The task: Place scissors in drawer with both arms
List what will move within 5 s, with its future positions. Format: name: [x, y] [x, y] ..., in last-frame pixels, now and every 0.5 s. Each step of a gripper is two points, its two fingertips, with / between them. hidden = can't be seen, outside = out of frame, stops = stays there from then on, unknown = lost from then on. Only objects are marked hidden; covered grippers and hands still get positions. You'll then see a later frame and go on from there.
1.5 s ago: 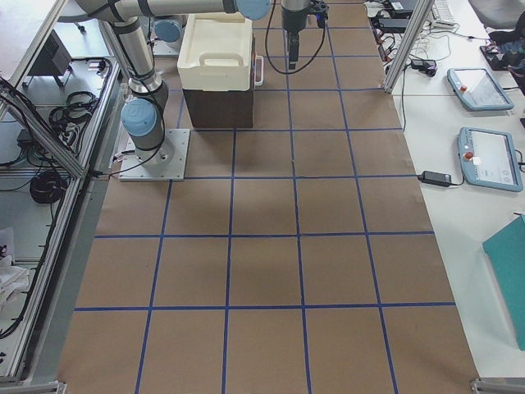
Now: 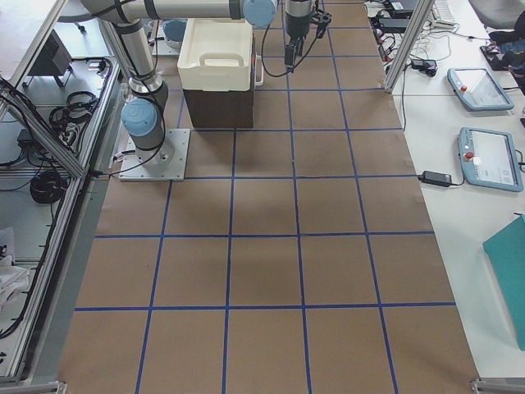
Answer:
robot's left gripper: outside outside outside [306, 4]/[290, 2] [313, 6]/[297, 7] [317, 8]/[302, 9] [316, 11]/[302, 11] [314, 12]/[303, 13] [312, 14]/[304, 14] stops
robot's right gripper: [298, 56]/[291, 72] [300, 62]/[284, 71] [295, 66]/[277, 70] [291, 70]/[272, 70] [287, 72]/[268, 69] [282, 73]/[264, 68] [279, 74]/[260, 68] [276, 75]/[258, 68] [276, 77]/[258, 70] [275, 79]/[258, 72] [274, 81]/[256, 73]

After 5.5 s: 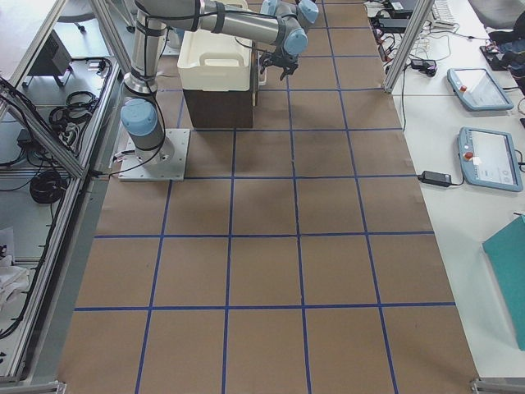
wooden drawer with white handle: [238, 75] [242, 75] [246, 75] [250, 75] [253, 75] [257, 75] [261, 75] [264, 75] [267, 76] [269, 76] [271, 76]
robot's left gripper: [310, 11]/[305, 12] [310, 11]/[298, 11] [306, 11]/[294, 11] [305, 12]/[293, 12] [306, 12]/[294, 12] stops
robot's right gripper: [279, 80]/[261, 74] [283, 79]/[265, 74] [288, 77]/[270, 74] [292, 76]/[273, 74] [296, 76]/[278, 75] [299, 75]/[281, 74] [304, 75]/[286, 75] [306, 75]/[289, 75] [310, 76]/[292, 77] [312, 77]/[295, 78] [315, 77]/[297, 78]

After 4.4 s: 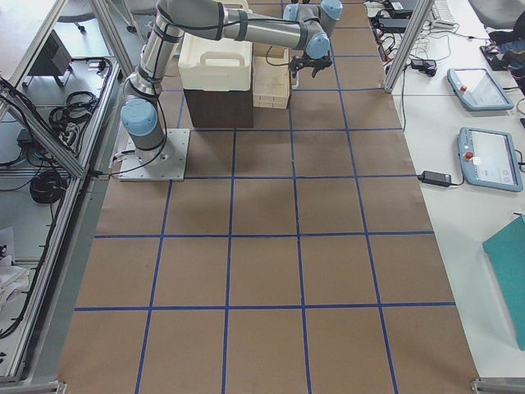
orange-handled scissors: hidden hidden hidden hidden hidden hidden hidden hidden [277, 34] [275, 47] [274, 56]
robot's left gripper: [303, 10]/[298, 10] [303, 11]/[298, 11] [303, 9]/[298, 9] [305, 3]/[300, 3] outside outside [297, 2]/[291, 3] [286, 22]/[280, 23] [280, 36]/[273, 37] [278, 49]/[272, 50] [279, 56]/[272, 57]
robot's right gripper: [312, 77]/[294, 78] [314, 77]/[296, 78] [317, 76]/[299, 78] [318, 76]/[300, 78] [319, 71]/[300, 73] [324, 63]/[306, 68] [325, 61]/[311, 71] [318, 56]/[311, 71] [309, 47]/[303, 62] [304, 44]/[302, 60] [302, 42]/[301, 58]

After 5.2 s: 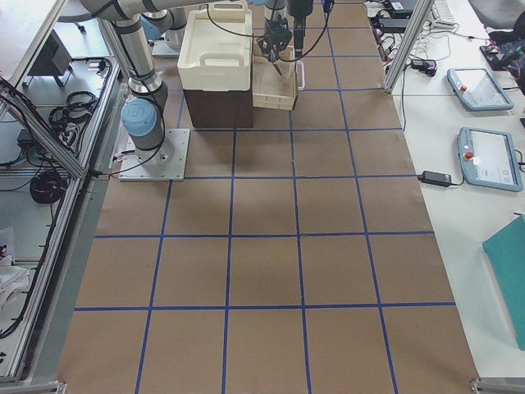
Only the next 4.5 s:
orange-handled scissors: [274, 60] [272, 64] [271, 67] [269, 70] stops
robot's left gripper: [278, 59]/[271, 60] [276, 63]/[270, 64] [274, 67]/[268, 68] [273, 71]/[266, 72] [278, 70]/[264, 72] [288, 55]/[274, 59] [301, 22]/[287, 28] outside/[286, 7] outside outside

